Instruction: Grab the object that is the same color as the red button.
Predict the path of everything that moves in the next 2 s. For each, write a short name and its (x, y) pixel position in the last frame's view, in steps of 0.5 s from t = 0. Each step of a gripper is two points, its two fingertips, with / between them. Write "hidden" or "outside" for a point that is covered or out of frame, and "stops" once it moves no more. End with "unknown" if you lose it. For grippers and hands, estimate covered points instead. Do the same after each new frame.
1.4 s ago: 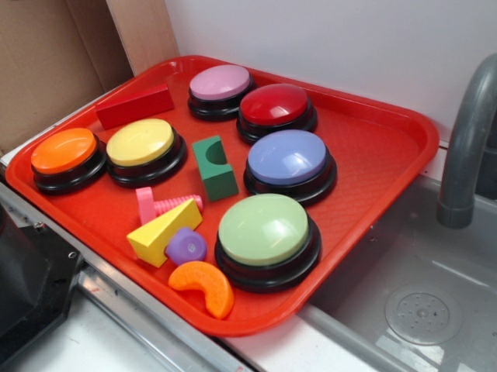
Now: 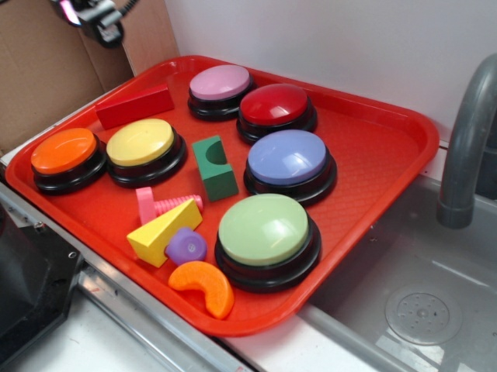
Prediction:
robot's right gripper: (90, 25)/(117, 43) (118, 69)/(140, 88) (133, 96)/(154, 114) (141, 106)/(153, 117) (125, 82)/(141, 90)

